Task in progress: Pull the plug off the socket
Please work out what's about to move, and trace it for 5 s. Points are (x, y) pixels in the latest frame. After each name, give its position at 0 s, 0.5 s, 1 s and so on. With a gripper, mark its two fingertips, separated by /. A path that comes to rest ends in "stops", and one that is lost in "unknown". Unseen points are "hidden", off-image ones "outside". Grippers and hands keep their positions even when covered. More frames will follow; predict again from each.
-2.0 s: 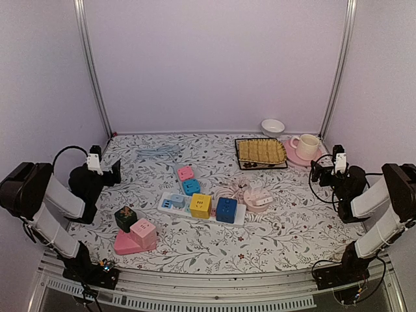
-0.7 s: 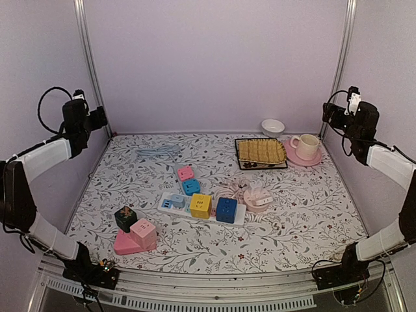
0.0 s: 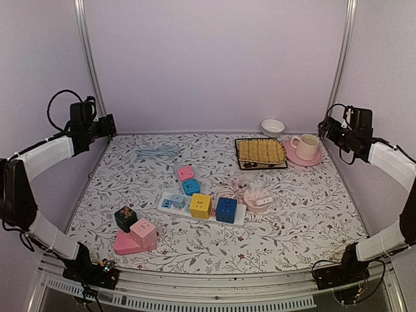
round pink socket: (257, 201) (257, 201) (257, 201) (257, 201) (257, 201) (258, 197) (267, 191) (268, 185) (262, 187) stops
flat white plug adapter: (263, 199) (263, 199) (263, 199) (263, 199) (263, 199) (265, 196) (275, 190) (276, 187) (270, 187) stops
white charger plug with thin cable: (255, 189) (255, 189) (255, 189) (255, 189) (255, 189) (255, 185) (264, 179) (263, 176) (256, 176) (253, 177) (253, 177)
coiled pale pink cord: (228, 194) (228, 194) (228, 194) (228, 194) (228, 194) (228, 193) (239, 193) (242, 194) (237, 197) (234, 198) (234, 198)
robot's left gripper: (92, 126)/(113, 121) (158, 127)/(180, 129) (197, 141)/(218, 147) (205, 147)/(226, 155) (206, 151)/(227, 160) (207, 150)/(228, 159) (220, 157)/(240, 167) (229, 158)/(246, 169) (236, 161)/(249, 170) (238, 162)/(252, 169) (238, 165)/(252, 171)
robot's right gripper: (318, 125)/(336, 137) (276, 175)/(293, 186) (268, 188)/(281, 199) (264, 194)/(274, 206) (262, 195)/(269, 206) (264, 196)/(266, 200) (280, 188)/(282, 191) (279, 183)/(281, 185) (267, 184)/(270, 186) (264, 186)/(271, 190) (266, 183)/(273, 189)

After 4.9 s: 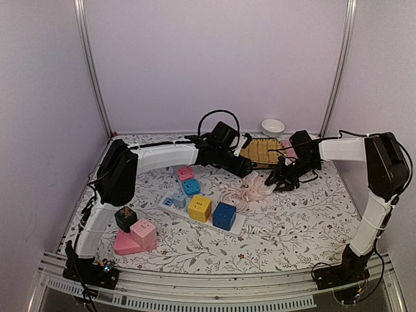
flat white plug adapter: (268, 187) (267, 188) (266, 187) (265, 187) (263, 184) (261, 183) (259, 178) (259, 173) (274, 172) (298, 180) (306, 185)
robot's left gripper: (239, 165)/(252, 171) (237, 168)/(250, 174) (237, 169)/(250, 175) (236, 168)/(249, 175) (234, 166)/(247, 173) (232, 165)/(246, 172) (231, 164)/(245, 171) (235, 168)/(249, 174) (236, 168)/(249, 175) (230, 167)/(244, 174) (219, 165)/(234, 171)
robot's right gripper: (266, 184)/(273, 189) (266, 186)/(272, 192) (265, 183)/(268, 187) (264, 184)/(266, 187) (263, 182)/(264, 184) (262, 180)/(263, 183) (261, 179)/(261, 182) (257, 168)/(258, 171) (277, 163)/(278, 165) (301, 178)/(303, 181) (307, 181)/(310, 185)

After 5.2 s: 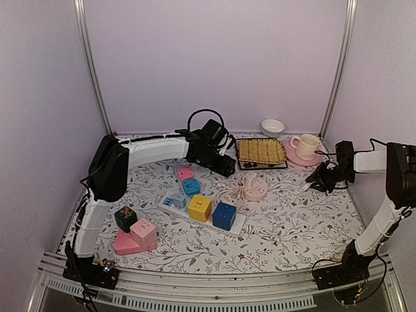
round pink socket: (255, 189) (255, 189) (255, 189) (255, 189) (255, 189) (256, 188) (263, 187) (268, 190) (268, 190) (265, 188) (261, 189)
white charger plug with thin cable: (251, 178) (251, 178) (251, 178) (251, 178) (250, 178) (252, 176) (259, 175) (265, 177) stops
coiled pale pink cord: (230, 198) (230, 198) (230, 198) (230, 198) (230, 198) (231, 196) (235, 190) (240, 187) (240, 187) (237, 186) (234, 185)
robot's left gripper: (218, 165)/(233, 172) (215, 163)/(230, 169) (214, 163)/(230, 169) (206, 160)/(223, 165) (202, 161)/(218, 165) (202, 160)/(218, 165) (209, 160)/(225, 165) (227, 167)/(242, 174) (233, 169)/(249, 176) (234, 173)/(251, 181) (232, 175)/(251, 183)
robot's right gripper: (307, 180)/(311, 185) (309, 172)/(317, 181) (284, 158)/(296, 163) (251, 174)/(265, 172) (242, 180)/(256, 176) (244, 175)/(251, 172) (260, 172)/(270, 171) (259, 179)/(275, 180) (259, 180)/(273, 178) (260, 177)/(269, 176) (255, 177)/(264, 179)

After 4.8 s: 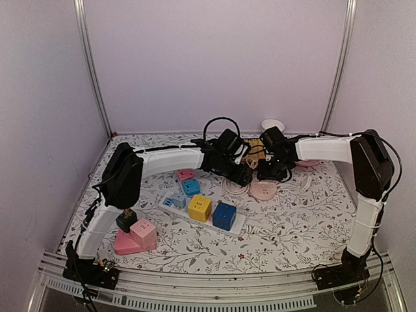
robot's left gripper: (232, 172)/(251, 181) (230, 174)/(250, 182) (230, 175)/(250, 183) (229, 176)/(249, 183) (229, 177)/(249, 184) (229, 177)/(249, 184) (229, 178)/(249, 184) (229, 175)/(249, 183) (228, 177)/(248, 184) (227, 180)/(247, 186) (230, 182)/(250, 188)

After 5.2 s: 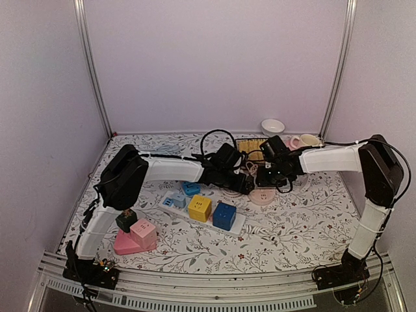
white charger plug with thin cable: hidden hidden (260, 171) (275, 174) (291, 185) (294, 185) stops
small grey strip with pink and blue plugs: (187, 181) (187, 181) (187, 181) (187, 181) (187, 181) (187, 181) (187, 181) (188, 181) (197, 179) (207, 176) (205, 175)
robot's left gripper: (231, 183)/(251, 189) (232, 183)/(252, 189) (231, 181)/(251, 188) (229, 179)/(249, 188) (220, 176)/(240, 185) (199, 164)/(220, 169) (180, 167)/(203, 167) (166, 171)/(188, 166) (183, 180)/(205, 174) (196, 177)/(218, 173) (171, 167)/(190, 161)
robot's right gripper: (257, 181)/(267, 181) (254, 180)/(265, 180) (251, 161)/(261, 164) (276, 165)/(284, 169) (288, 180)/(296, 185) (286, 178)/(302, 185) (268, 165)/(286, 170) (245, 166)/(260, 170) (239, 168)/(251, 171) (227, 170)/(236, 173) (210, 167)/(219, 169)

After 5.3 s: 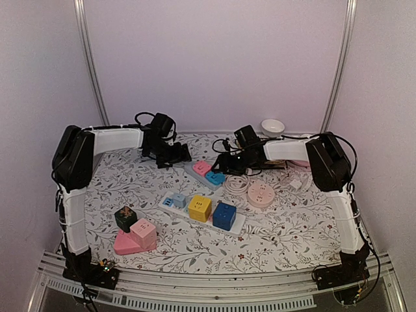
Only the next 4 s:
robot's left gripper: (172, 165)/(191, 160) (177, 165)/(194, 161) (175, 172)/(191, 168) (175, 172)/(191, 169) (175, 172)/(191, 169) (175, 168)/(191, 164) (178, 174)/(194, 170) stops
robot's right gripper: (213, 169)/(225, 172) (213, 173)/(222, 176) (212, 177)/(218, 180) (212, 177)/(216, 179) (210, 179)/(211, 180) (209, 180)/(211, 182) (209, 180)/(210, 182) (206, 180)/(208, 182) (204, 178)/(206, 181)

